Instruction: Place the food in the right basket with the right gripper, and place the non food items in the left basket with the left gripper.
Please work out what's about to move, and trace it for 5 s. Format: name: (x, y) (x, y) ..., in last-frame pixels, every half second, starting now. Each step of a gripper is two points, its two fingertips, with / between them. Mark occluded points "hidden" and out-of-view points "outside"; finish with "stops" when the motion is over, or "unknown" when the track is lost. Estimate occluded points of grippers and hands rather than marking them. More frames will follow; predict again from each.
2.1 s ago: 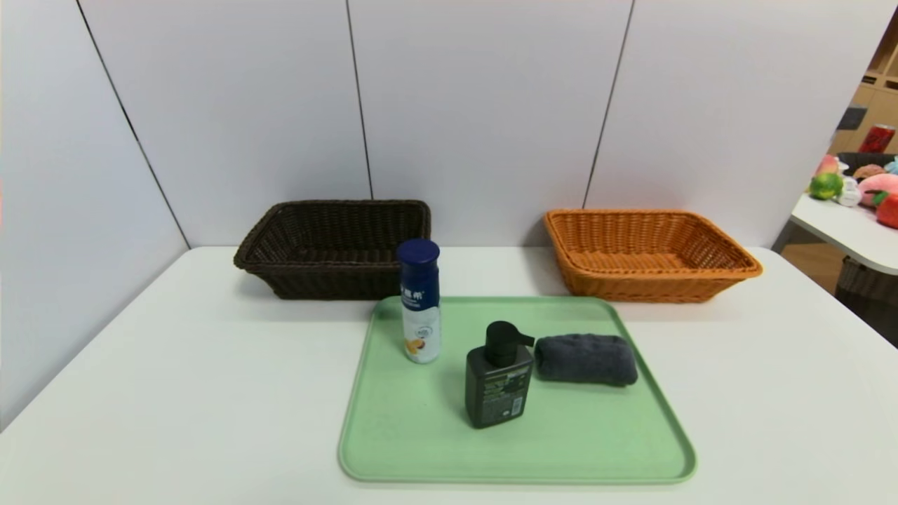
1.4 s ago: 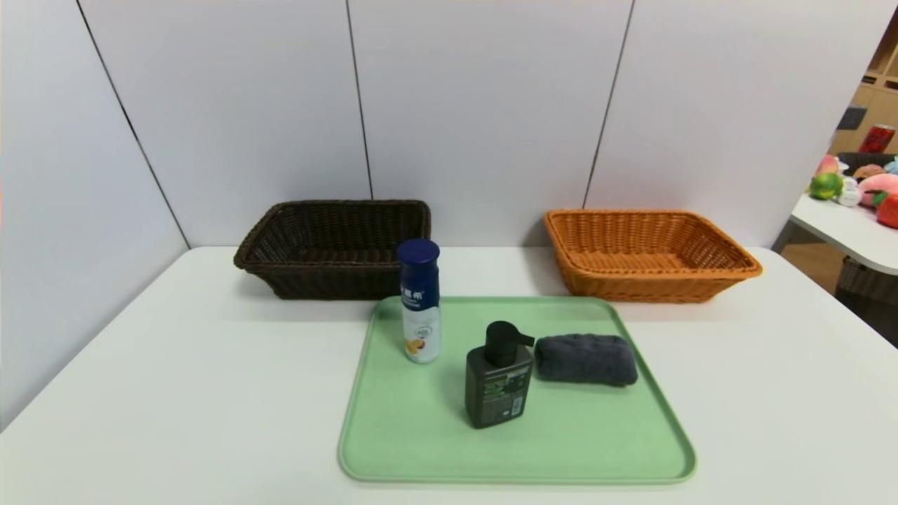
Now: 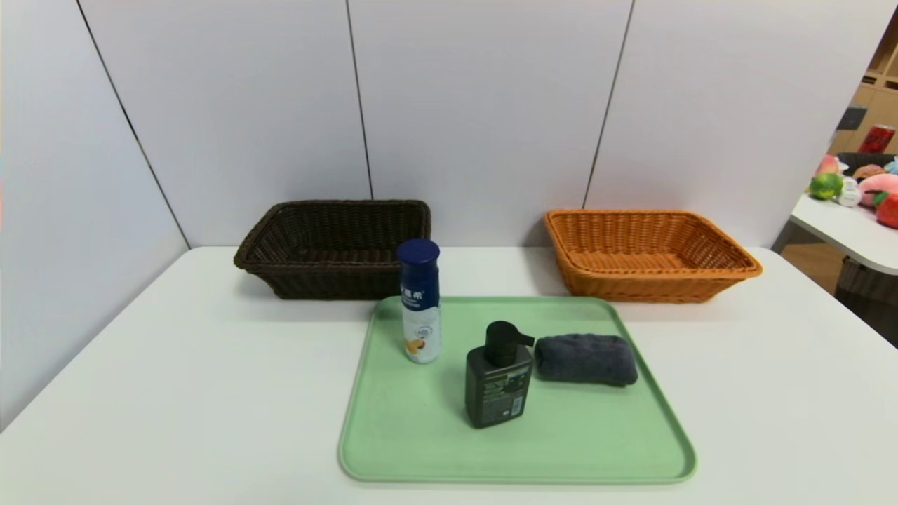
robot's left gripper: outside (8, 377)/(76, 414) (108, 326)/(158, 368) (206, 323)/(244, 382) (334, 343)/(363, 436) (405, 358)/(431, 451) (440, 365)/(468, 450) (458, 363)/(487, 441) (483, 358)/(514, 434) (501, 350)/(535, 424) (507, 365)/(529, 413)
robot's right gripper: outside/(805, 361) outside (833, 444)/outside (819, 447)/(886, 415) (813, 454)/(877, 421) (809, 462)/(870, 427) (810, 461)/(871, 426) (814, 462)/(875, 426) (816, 463)/(877, 427) (824, 468)/(884, 430) (825, 470)/(886, 431)

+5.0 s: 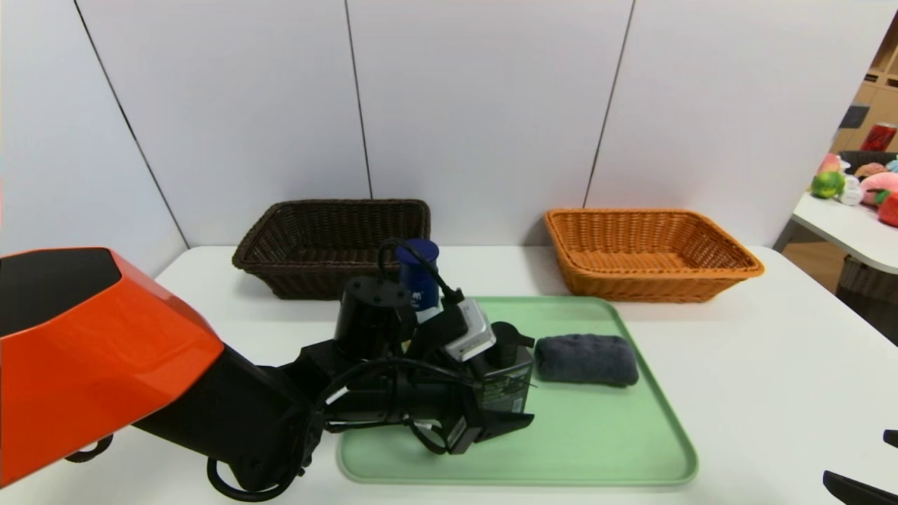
black pump bottle: (498, 379) (502, 383) (499, 358) (476, 306) (423, 208) (341, 166) (334, 183) (341, 204) (348, 221) (353, 231) (355, 230)
robot's left gripper: (507, 365)/(529, 413) (512, 376)/(524, 402) (512, 350)/(525, 377) (498, 299)/(514, 328) (436, 191)/(455, 210) (340, 150)/(356, 159) (340, 186)/(354, 193) (347, 203)/(360, 208) (349, 210)/(363, 216) (342, 203)/(370, 214) (324, 172)/(360, 186)
robot's right gripper: (825, 470)/(886, 431) (829, 471)/(889, 431) (832, 473)/(892, 434) (830, 478)/(889, 437) (837, 486)/(896, 444) (839, 485)/(897, 442) (835, 489)/(896, 449) stops

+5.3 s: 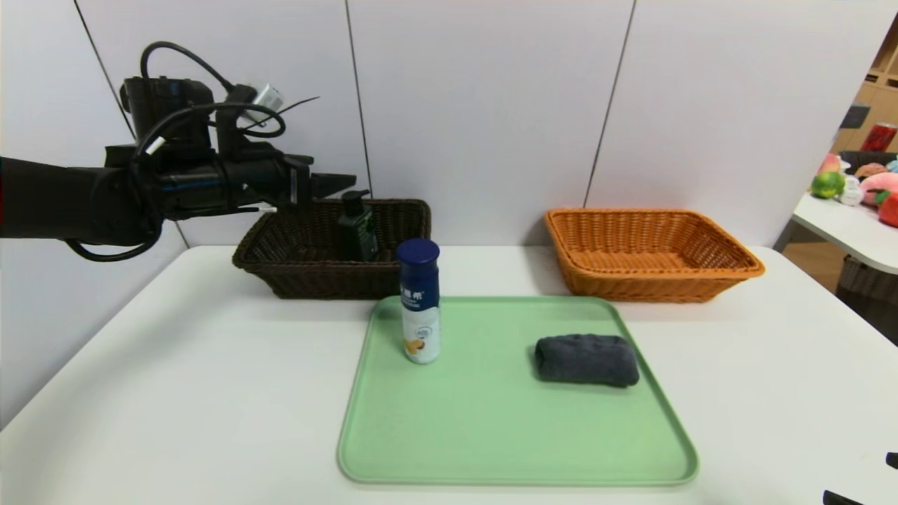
robot's left gripper: (311, 163)/(351, 177) (306, 191)/(349, 209) (311, 277)/(349, 311) (312, 326)/(333, 387) (319, 335)/(333, 406) (311, 336)/(328, 403) (274, 318)/(296, 377) (267, 322)/(290, 379) stops
robot's right gripper: (826, 490)/(889, 454) (823, 480)/(887, 445) (815, 463)/(877, 428) (757, 421)/(808, 373) (633, 375)/(673, 324) (529, 343)/(567, 297) (464, 335)/(503, 288) (423, 321)/(465, 272) (402, 306)/(445, 260) (387, 304)/(430, 259) (396, 294)/(422, 268)

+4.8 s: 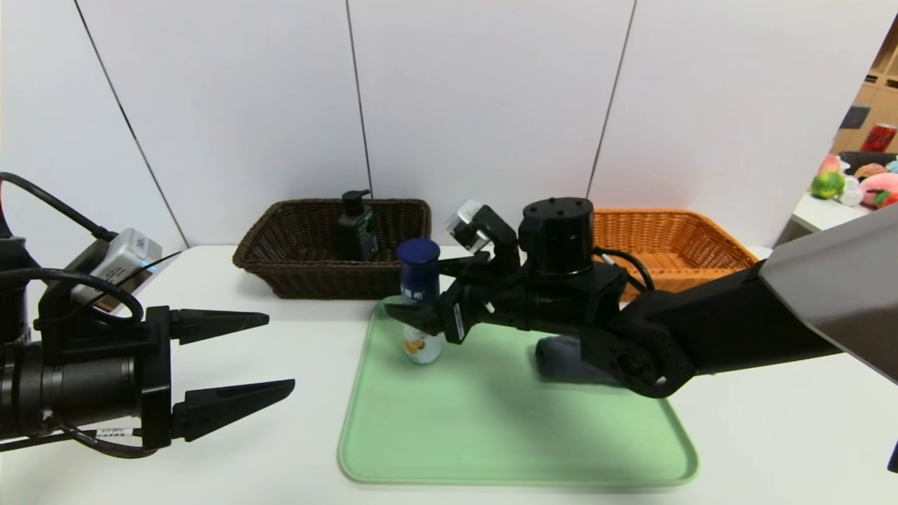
blue and white drink bottle: (420, 302) (418, 304) (421, 297) (478, 243) (534, 189) (584, 151) (608, 175) (632, 199) (652, 219) stops
robot's right gripper: (390, 301)/(427, 263) (400, 289)/(419, 271) (404, 280)/(423, 262) (440, 231)/(459, 217) (509, 157)/(529, 148) (587, 124)/(606, 118) (629, 166)/(649, 159) (641, 187)/(660, 181) (636, 196)/(662, 188) (637, 191)/(675, 181) (684, 172)/(732, 166)

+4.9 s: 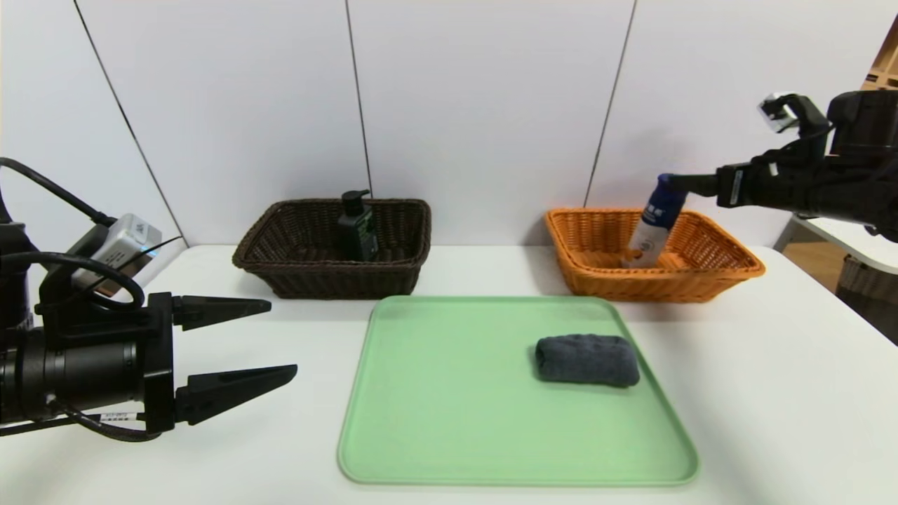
rolled dark gray towel: (585, 359) (585, 359) (585, 359) (585, 359) (585, 359) (585, 359) (585, 359) (587, 361) (589, 363) (582, 347) (523, 289)
robot's left gripper: (266, 308)/(288, 365) (275, 302)/(297, 361) (345, 272)/(366, 334) (446, 263)/(469, 328) (533, 303)/(557, 373) (566, 324)/(590, 390) (577, 326)/(603, 387) (579, 332)/(604, 392) (585, 342)/(599, 374) (588, 340)/(592, 350) (538, 292)/(542, 301)
robot's right gripper: (675, 177)/(721, 170) (739, 159)/(797, 155) (765, 206)/(829, 203) (794, 258)/(862, 254) (805, 269)/(875, 264) (810, 270)/(881, 266) (814, 282)/(887, 277) stops

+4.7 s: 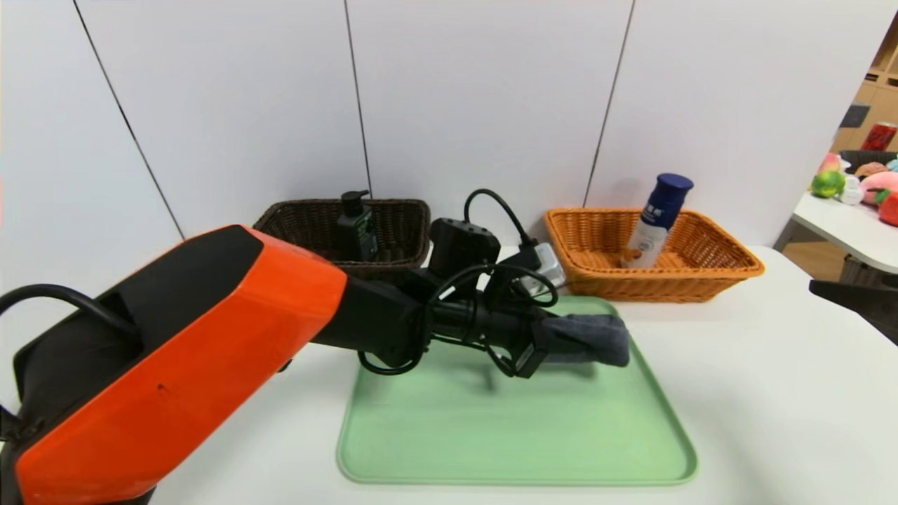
rolled dark gray towel: (579, 339) (495, 263) (420, 238) (350, 218) (346, 228) (348, 225) (353, 229) (360, 242) (367, 257) stops
robot's left gripper: (580, 331)/(584, 341) (500, 258)/(505, 266) (403, 205)/(408, 211) (356, 210)/(360, 216) (351, 223)/(355, 230) (355, 216)/(358, 222) (363, 220)/(366, 226) (361, 216)/(370, 231) (356, 203)/(372, 231) (344, 188)/(364, 218) (305, 188)/(330, 210)
robot's right gripper: (817, 282)/(890, 277) (815, 281)/(887, 275) (810, 284)/(880, 278) (807, 290)/(877, 283) (805, 298)/(874, 292) (799, 307)/(868, 300) (796, 312)/(864, 304) (795, 313)/(863, 305) (796, 313)/(864, 305) (799, 312)/(867, 304) (804, 320)/(871, 309)

